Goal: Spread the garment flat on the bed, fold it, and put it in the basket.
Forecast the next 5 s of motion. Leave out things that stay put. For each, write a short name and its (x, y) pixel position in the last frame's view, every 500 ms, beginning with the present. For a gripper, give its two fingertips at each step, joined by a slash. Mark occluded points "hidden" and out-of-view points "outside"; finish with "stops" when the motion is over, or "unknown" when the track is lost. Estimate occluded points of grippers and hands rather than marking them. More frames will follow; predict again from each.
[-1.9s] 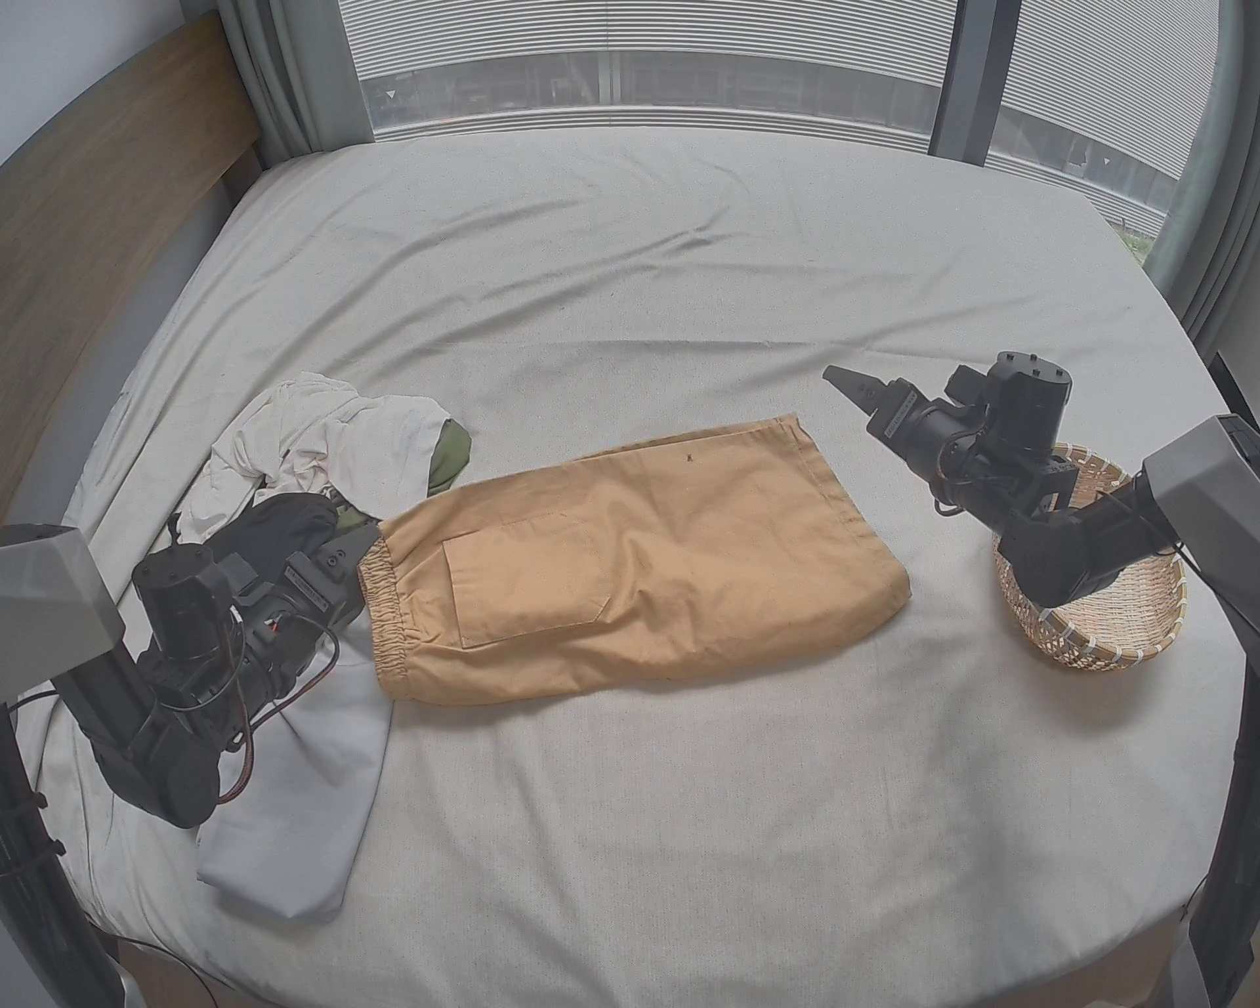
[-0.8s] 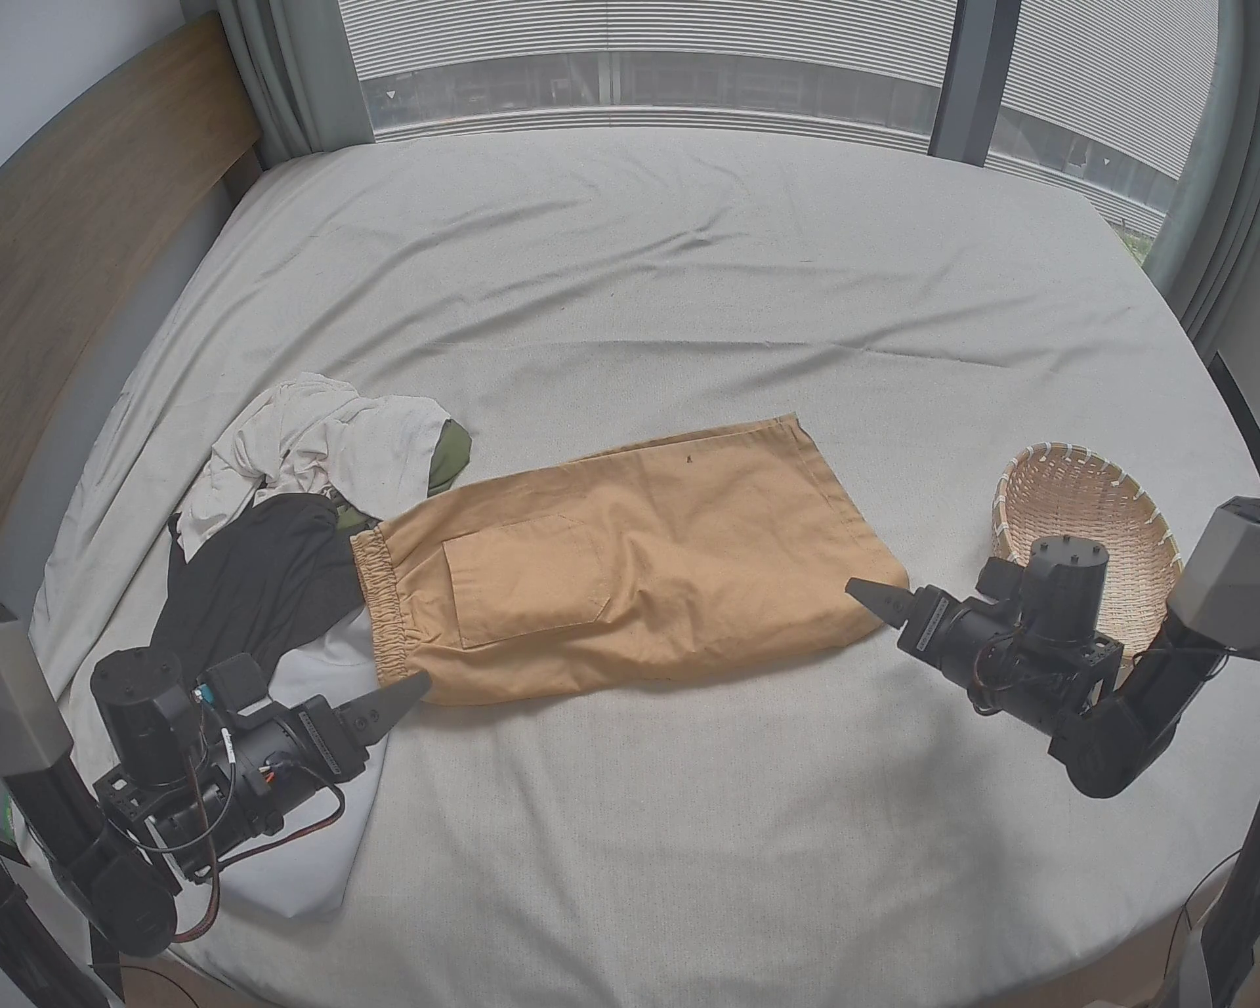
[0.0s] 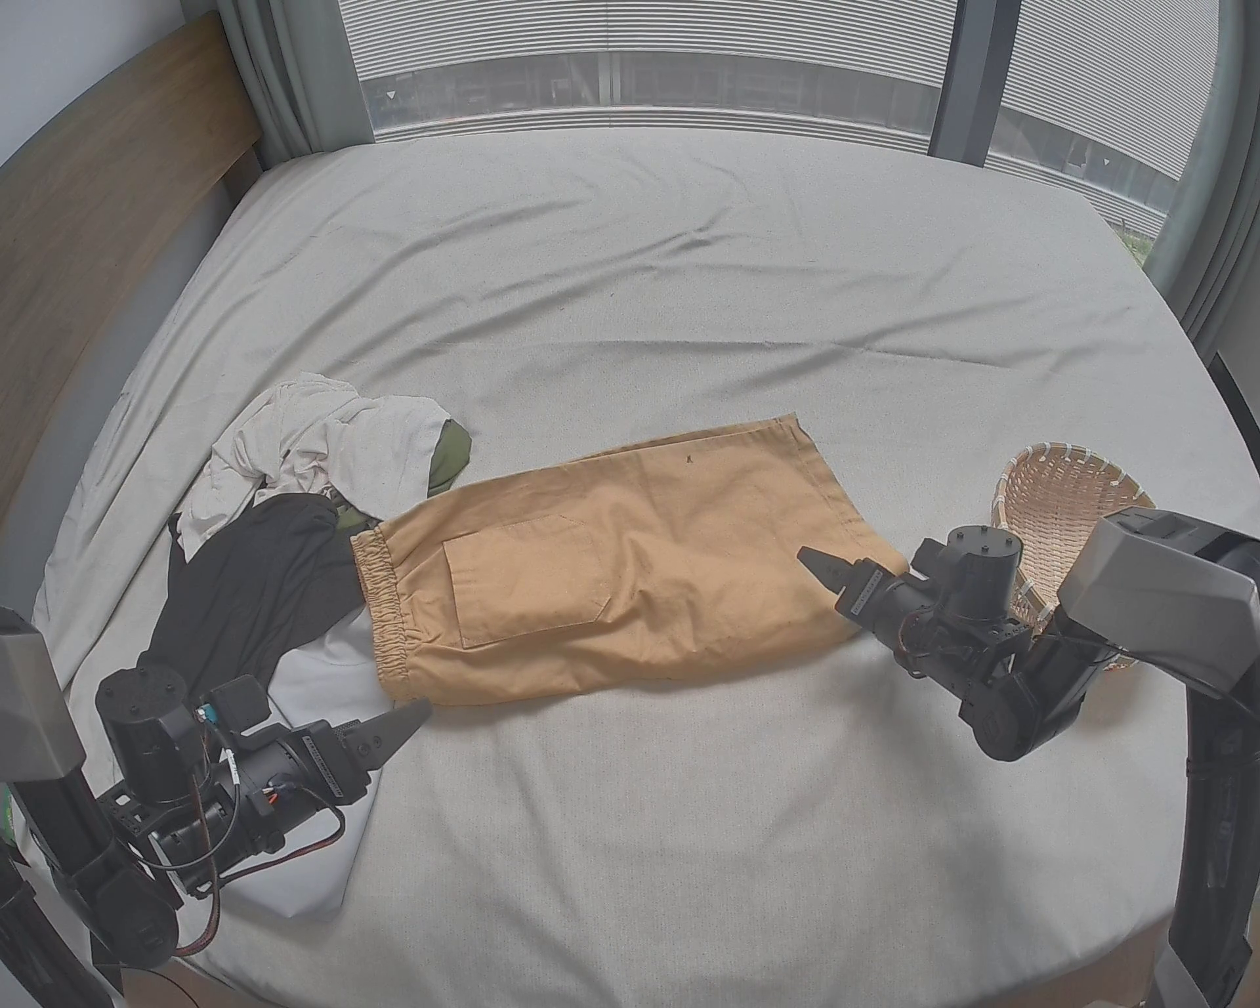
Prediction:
tan shorts: (640, 565) (642, 567) (681, 602) (717, 630) (717, 638) (717, 638) (688, 652) (659, 667) (630, 681) (656, 676) (708, 670)
robot's left gripper: (360, 723)/(427, 705) (356, 726)/(423, 706) (356, 730)/(423, 708) (393, 723)/(462, 702) (428, 702)/(489, 670) (457, 685)/(516, 653) (477, 680)/(528, 651) (457, 688)/(465, 683) (377, 710)/(385, 706) (443, 647)/(452, 643) (603, 602)/(612, 598)
robot's right gripper: (802, 547)/(859, 583) (835, 574)/(839, 576) (895, 623)/(898, 625) (931, 641)/(942, 646) (921, 652)/(976, 673) (951, 637)/(1001, 657) (954, 636)/(1003, 655) (950, 640)/(998, 659) (923, 643)/(975, 660) (920, 643)/(969, 663) (928, 628)/(973, 656)

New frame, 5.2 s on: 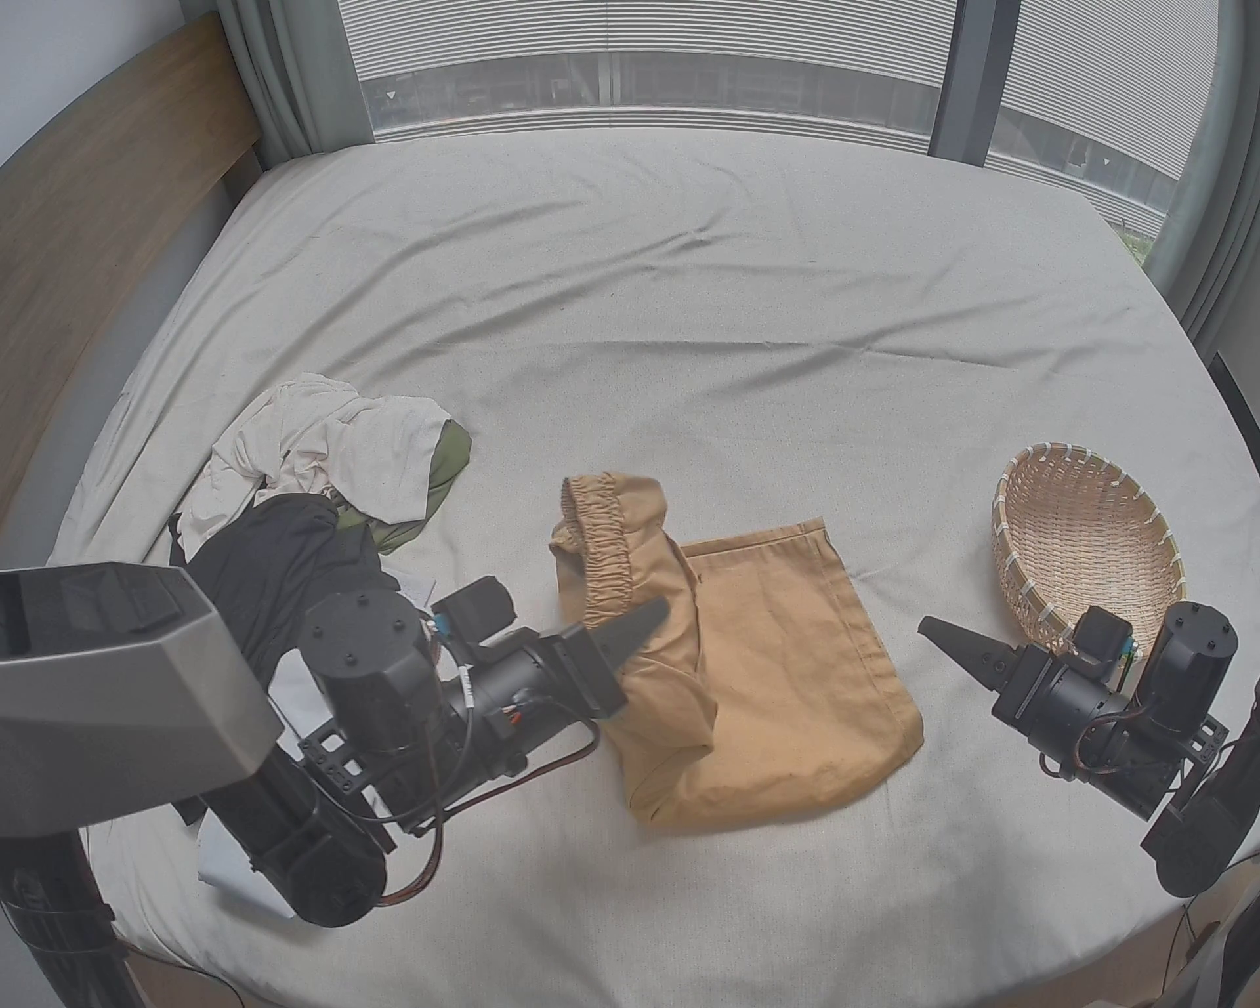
tan shorts: (728, 667) (746, 672) (750, 678) (752, 681) (758, 681) (759, 680) (759, 678) (759, 677) (753, 675) (747, 674) (726, 670)
robot's left gripper: (665, 608)/(675, 606) (742, 632)/(753, 631) (717, 639)/(789, 629) (718, 649)/(804, 642) (708, 653)/(795, 647) (567, 694)/(651, 688) (407, 736)/(488, 740) (382, 719)/(462, 723) (375, 715)/(455, 717) (374, 715)/(457, 721) (368, 708)/(458, 731)
robot's right gripper: (929, 616)/(970, 649) (927, 613)/(968, 647) (931, 612)/(971, 646) (931, 623)/(970, 657) (934, 644)/(974, 678) (924, 677)/(968, 708) (889, 737)/(943, 760) (855, 750)/(913, 773) (819, 698)/(877, 723) (826, 682)/(840, 688) (758, 646)/(773, 646)

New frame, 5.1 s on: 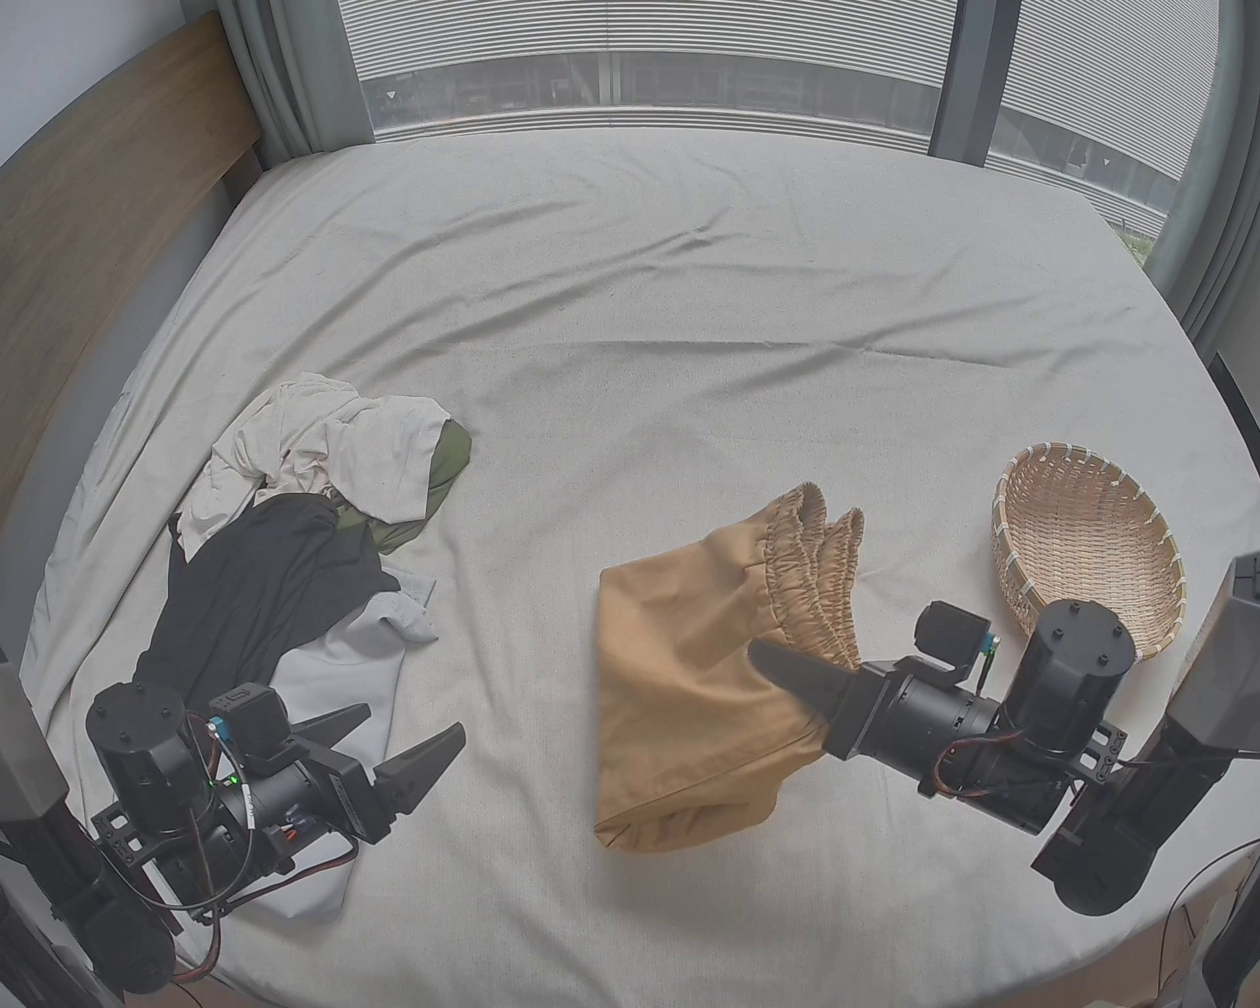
tan shorts: (721, 669) (736, 600) (815, 534) (971, 450) (1082, 440) (1097, 515) (1091, 554) stops
robot's left gripper: (368, 708)/(459, 731) (371, 712)/(462, 736) (372, 713)/(463, 737) (375, 717)/(466, 741) (376, 718)/(467, 741) (379, 719)/(470, 744) (386, 720)/(478, 747) (347, 648)/(440, 694) (212, 720)/(288, 779) (132, 847)/(203, 915) (63, 842)/(154, 899)
robot's right gripper: (758, 633)/(772, 634) (770, 535)/(782, 538) (863, 454)/(873, 460) (1038, 367)/(1046, 378) (1135, 383)/(1144, 394) (1137, 441)/(1177, 481) (1114, 484)/(1164, 510) (1000, 595)/(1052, 558) (1117, 735)/(1154, 670) (1157, 849)/(1211, 789) (1192, 838)/(1257, 781)

